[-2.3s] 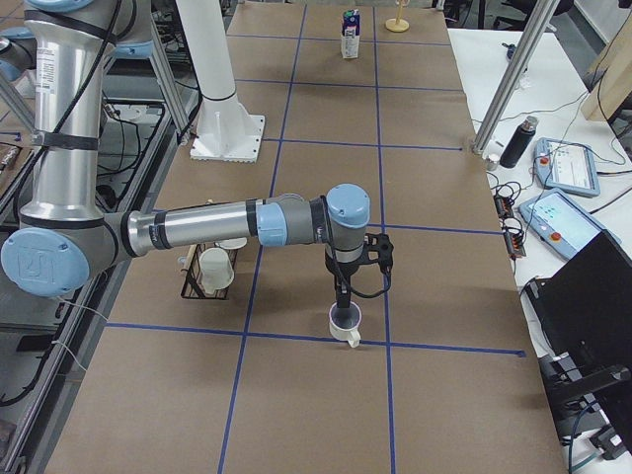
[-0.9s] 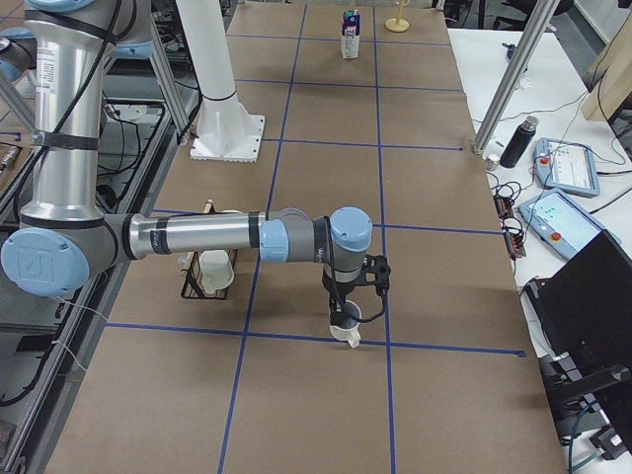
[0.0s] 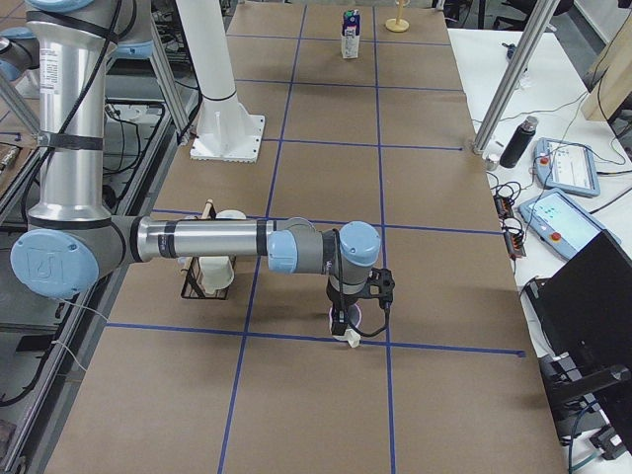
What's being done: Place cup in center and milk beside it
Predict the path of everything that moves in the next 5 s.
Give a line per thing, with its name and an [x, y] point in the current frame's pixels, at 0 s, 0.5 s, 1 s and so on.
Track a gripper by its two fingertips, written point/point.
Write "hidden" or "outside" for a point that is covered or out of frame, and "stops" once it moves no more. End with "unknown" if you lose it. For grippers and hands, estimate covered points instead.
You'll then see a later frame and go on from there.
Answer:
white cup: [345, 324] [345, 324] [345, 324] [345, 324] [345, 322] [345, 320] [347, 295] [355, 205] [363, 146] [368, 128] [368, 132]
robot's right gripper: [336, 297]/[335, 330] [337, 298]/[337, 330] [336, 310]/[336, 343] [347, 316]/[343, 348] [346, 314]/[340, 346] [343, 316]/[338, 339] [347, 304]/[347, 305] [359, 199]/[358, 200] [355, 128]/[355, 129] [367, 129]/[367, 130] [367, 133]/[366, 133]

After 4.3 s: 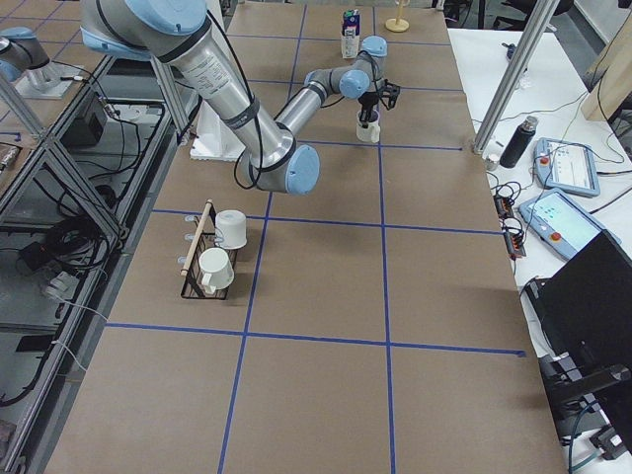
blue and white milk carton: [351, 35] [351, 35] [351, 35] [351, 35] [351, 35] [351, 35] [351, 35] [355, 35] [361, 35] [367, 37] [366, 59]
robot's left gripper: outside outside outside outside/[341, 4] [345, 8]/[347, 16] [343, 16]/[345, 24] [342, 24]/[344, 32] [343, 24]/[345, 33] [345, 28]/[346, 33] [360, 27]/[361, 32] [361, 49]/[362, 55]
robot's right gripper: [364, 128]/[364, 128] [367, 132]/[367, 132] [366, 133]/[366, 134] [369, 121]/[364, 135] [364, 137]/[358, 156] [359, 146]/[353, 165] [358, 148]/[352, 167] [358, 149]/[351, 168] [359, 149]/[352, 169] [349, 164]/[343, 185] [339, 202]/[336, 224]

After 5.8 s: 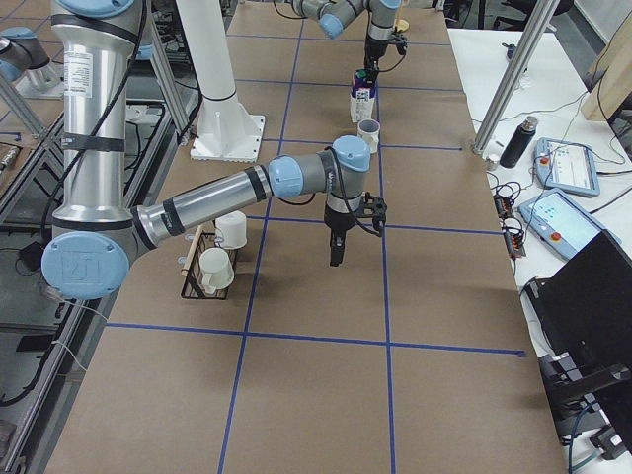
blue and white milk carton: [362, 97] [357, 103] [351, 109] [347, 115] stops
robot's left gripper: [355, 90]/[356, 97] [345, 101]/[346, 108] [343, 101]/[345, 109] [346, 66]/[348, 76] [348, 35]/[347, 45] [344, 10]/[341, 20] [343, 2]/[340, 11] stops
robot's right gripper: [334, 242]/[334, 269] [334, 247]/[334, 275] [335, 247]/[336, 275] [337, 247]/[338, 274] [339, 247]/[340, 274] [342, 250]/[342, 279] [335, 261]/[335, 292] [325, 268]/[326, 300] stops

